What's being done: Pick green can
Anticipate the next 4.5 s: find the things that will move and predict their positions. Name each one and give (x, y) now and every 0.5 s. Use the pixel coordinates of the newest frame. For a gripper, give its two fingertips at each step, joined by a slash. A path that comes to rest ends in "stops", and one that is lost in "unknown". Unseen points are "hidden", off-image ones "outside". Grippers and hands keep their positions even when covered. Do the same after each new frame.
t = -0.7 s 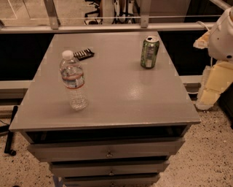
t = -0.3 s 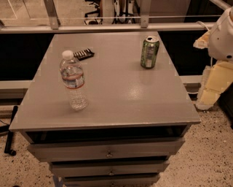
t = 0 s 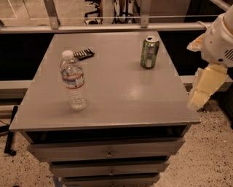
green soda can: (150, 52) (150, 52) (150, 52) (150, 52) (150, 52) (150, 52) (150, 52) (150, 52) (150, 48) (150, 44)
robot gripper: (192, 107)/(189, 48) (173, 106)/(175, 50) (162, 102)/(174, 52) (157, 92)/(177, 52) (149, 83)/(174, 49) (141, 74)/(169, 46) (138, 69)/(166, 44) (138, 62)/(155, 47) (141, 54)/(150, 45) (142, 49)/(151, 42)

